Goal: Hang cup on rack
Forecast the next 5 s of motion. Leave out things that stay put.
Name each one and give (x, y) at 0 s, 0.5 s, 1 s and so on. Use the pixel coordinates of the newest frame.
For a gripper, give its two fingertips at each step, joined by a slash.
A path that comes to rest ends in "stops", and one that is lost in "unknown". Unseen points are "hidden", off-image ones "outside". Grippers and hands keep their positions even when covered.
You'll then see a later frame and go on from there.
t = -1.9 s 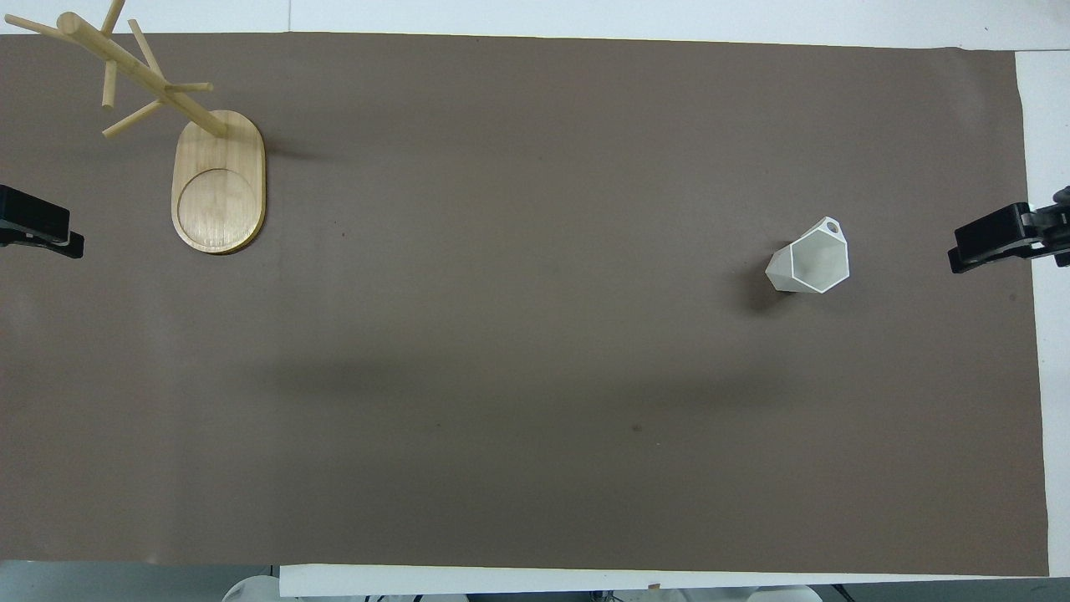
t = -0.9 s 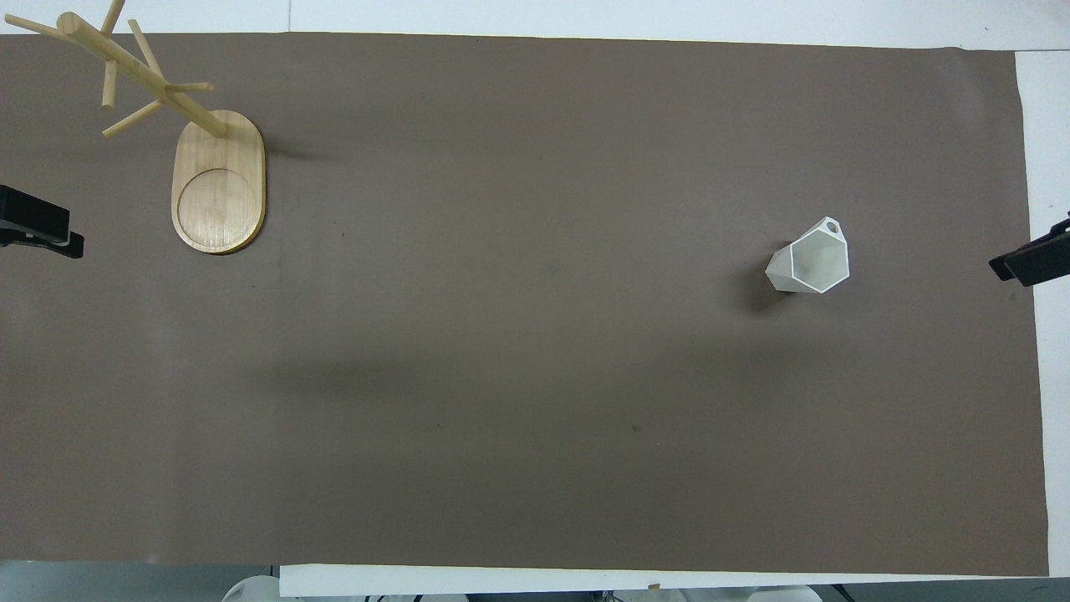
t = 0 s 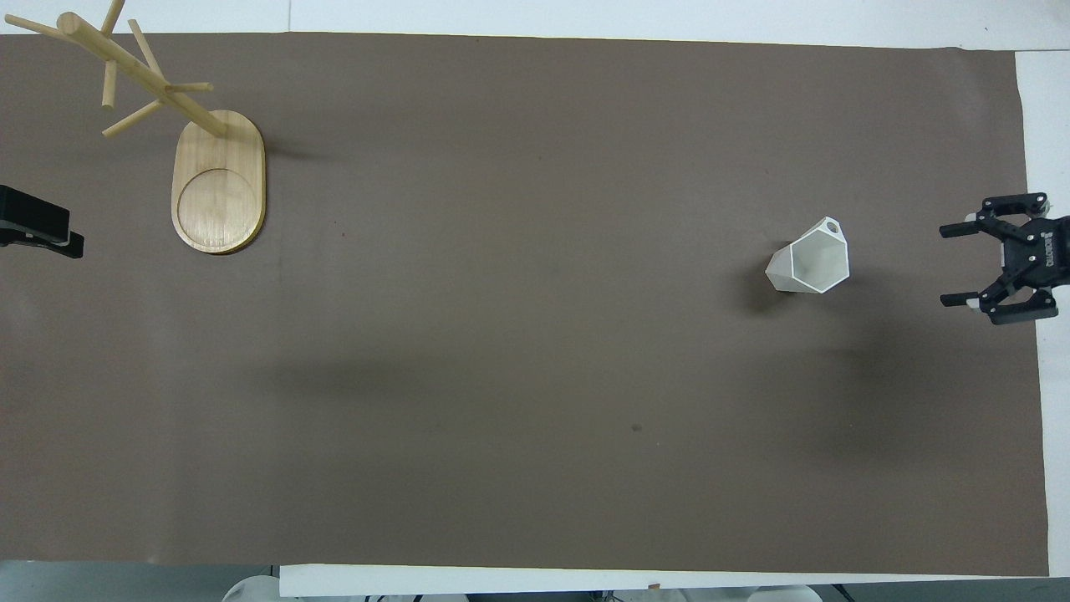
white hexagonal cup: (809, 258) (809, 258) (809, 258) (809, 258) (809, 258) (809, 258) (809, 258) (808, 257) (802, 254) (800, 251) (750, 234)
robot's right gripper: (941, 232)/(942, 295) (893, 257)/(888, 321) (873, 278)/(866, 338) (859, 268)/(848, 327) (832, 257)/(820, 315) (826, 242)/(809, 298) (819, 238)/(802, 294) (806, 230)/(788, 286) (792, 229)/(775, 283) (789, 229)/(774, 278) (736, 212)/(729, 268)

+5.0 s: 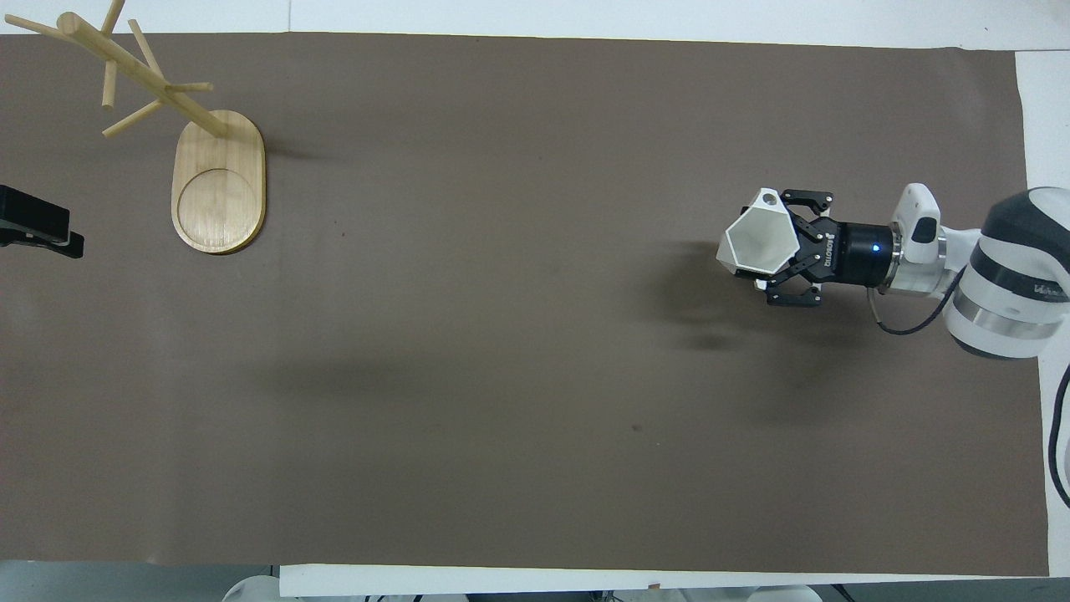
white hexagonal cup: (757, 236) (625, 201) (476, 234) (469, 237) (463, 242) (461, 247) (464, 246) (463, 241) (441, 221) (359, 173) (297, 153)
robot's left gripper: (68, 246)/outside (121, 237)/(28, 252) (305, 218)/(220, 243) (390, 225)/(310, 250) (419, 225)/(342, 251) (428, 244)/(385, 259) (430, 266)/(426, 268) (433, 266)/(429, 267) (428, 260)/(424, 262) (330, 199)/(327, 201) (271, 179)/(269, 181)
robot's right gripper: (743, 214)/(735, 270) (601, 180)/(595, 245) (471, 211)/(455, 275) (463, 215)/(447, 279) (457, 219)/(442, 283) (452, 224)/(437, 288) (455, 222)/(440, 286) (469, 210)/(450, 284) (567, 187)/(560, 262) (746, 202)/(752, 275) (820, 200)/(828, 270)

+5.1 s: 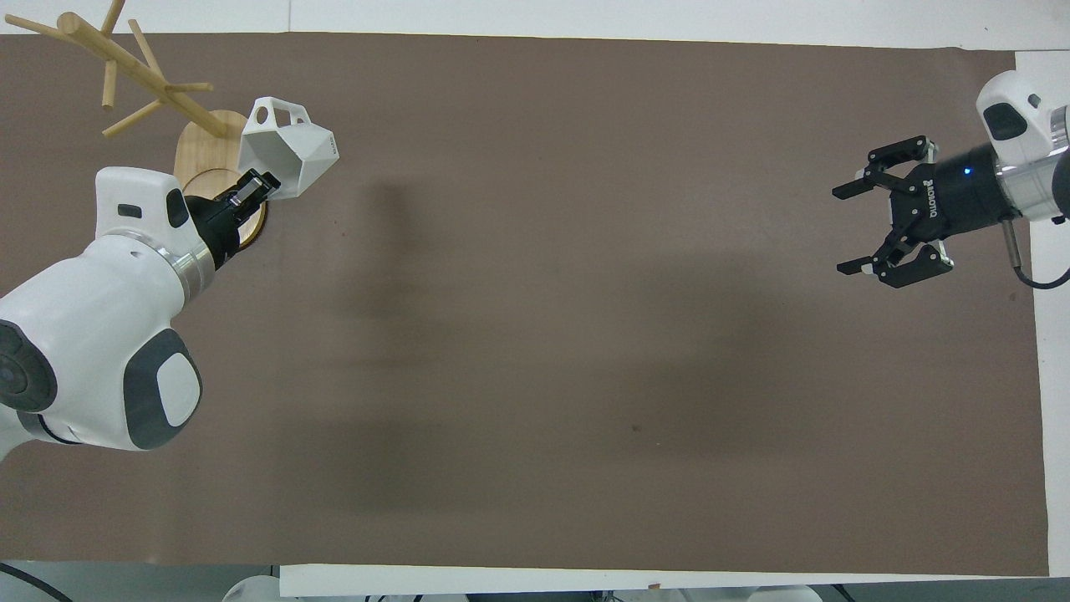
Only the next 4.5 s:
white hexagonal cup: (288, 150) (249, 126) (233, 110) (225, 110) (221, 112) (215, 112) stops
robot's left gripper: (267, 177)/(265, 179) (233, 156)/(232, 158) (219, 138)/(218, 141) (212, 141)/(211, 143) (207, 144)/(205, 147) (207, 139)/(199, 157) (203, 162)/(175, 212) (104, 225)/(33, 265) (45, 259)/outside (66, 247)/outside
robot's right gripper: (837, 196)/(841, 265) (929, 189)/(905, 252) (1014, 235)/(947, 274) (1044, 271)/(953, 285) (1058, 281)/(966, 288) stops

